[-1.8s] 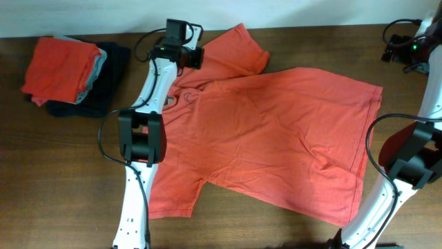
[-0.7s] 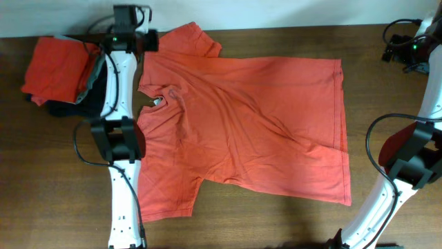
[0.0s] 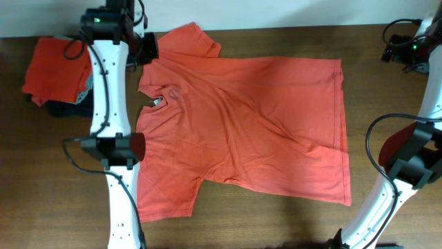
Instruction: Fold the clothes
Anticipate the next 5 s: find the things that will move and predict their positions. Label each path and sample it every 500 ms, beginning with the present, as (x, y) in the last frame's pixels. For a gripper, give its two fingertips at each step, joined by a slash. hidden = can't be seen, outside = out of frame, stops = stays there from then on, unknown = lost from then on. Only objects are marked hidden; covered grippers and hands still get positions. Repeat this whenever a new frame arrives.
robot's left gripper: (154, 59)/(154, 59) (170, 80)/(170, 80) (162, 150)/(162, 150) (155, 170)/(155, 170) (155, 161)/(155, 161) (157, 143)/(157, 143) (156, 156)/(156, 156) (152, 171)/(152, 171) (150, 173)/(150, 173) (150, 146)/(150, 146) (148, 116)/(152, 115)

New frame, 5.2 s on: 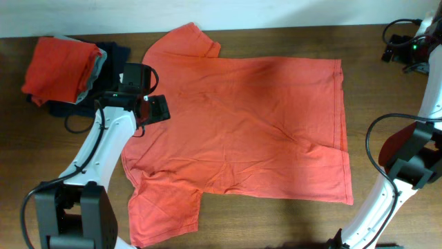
robot's left gripper: (129, 118)/(160, 110) (124, 118)/(156, 110) (124, 118)/(156, 110) (124, 118)/(156, 110) (124, 118)/(156, 110) (124, 118)/(156, 110) (124, 118)/(156, 110) (124, 118)/(156, 110) (124, 117)/(156, 108) (140, 115)/(170, 104) (99, 136)/(128, 115)
robot's right gripper: (385, 56)/(418, 67) (385, 56)/(418, 67) (385, 56)/(418, 67) (385, 56)/(418, 67) (385, 56)/(418, 67) (385, 56)/(418, 67) (385, 56)/(418, 67) (385, 56)/(418, 67) (385, 56)/(418, 67) (392, 40)/(426, 50) (370, 57)/(400, 68)

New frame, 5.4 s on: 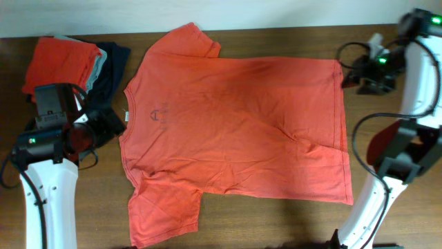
robot's left gripper: (87, 143)/(119, 121) (78, 106)/(109, 85) (103, 138)/(131, 117) (105, 189)/(138, 169) (122, 204)/(147, 193) (141, 242)/(168, 227) (145, 240)/(170, 225) (130, 228)/(159, 207) (132, 229)/(153, 210) (155, 221)/(178, 213) (173, 219)/(196, 222)
robot's right gripper: (336, 85)/(350, 91) (307, 119)/(322, 121) (350, 156)/(371, 160) (330, 137)/(348, 141) (336, 120)/(353, 125) (346, 110)/(364, 115) (345, 110)/(364, 115) (344, 109)/(363, 114) stops

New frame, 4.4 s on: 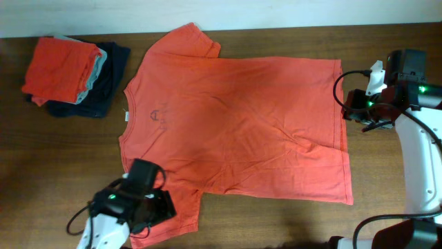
robot's left gripper: (149, 219)/(172, 208) (171, 219)/(195, 221) (179, 222)/(201, 227) (149, 210)/(181, 201) (126, 215)/(157, 194) (128, 229)/(157, 208) (138, 235)/(166, 213) (149, 229)/(159, 220) (143, 234)/(164, 217) (146, 226)/(168, 208) (160, 214)/(160, 214)

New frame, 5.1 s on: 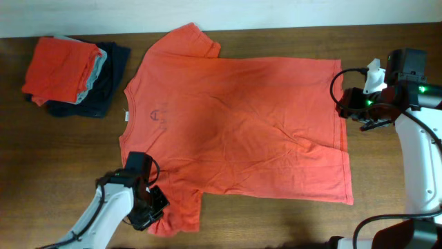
orange-red T-shirt: (231, 129) (233, 124) (234, 121) stops
robot's left gripper: (159, 216)/(159, 216) (154, 183)/(154, 183) (156, 156)/(156, 156) (158, 151)/(159, 150) (146, 150)/(167, 142) (144, 177)/(168, 169) (152, 186)/(170, 179) (154, 186)/(171, 180) (157, 188)/(173, 183) (164, 186)/(167, 185) (166, 182)/(166, 182)

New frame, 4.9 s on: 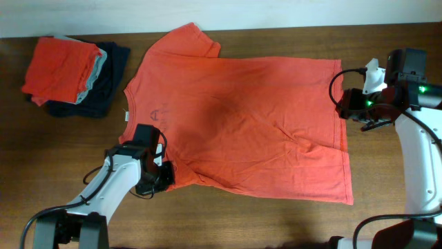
robot's left gripper: (166, 185)/(166, 185) (170, 149)/(170, 149) (193, 143)/(193, 143) (175, 131)/(204, 127) (151, 118)/(182, 117) (162, 120)/(174, 121) (168, 125)/(170, 125) (165, 120)/(165, 120) (158, 121)/(158, 121) (158, 111)/(158, 111) (146, 109)/(158, 110)
robot's right gripper: (336, 107)/(355, 111) (336, 107)/(355, 111) (336, 107)/(355, 111) (336, 108)/(354, 112) (336, 110)/(354, 115) (336, 110)/(354, 115) (335, 111)/(354, 115) (335, 111)/(354, 115) (335, 111)/(354, 115) (342, 113)/(362, 118) (349, 133)/(369, 141)

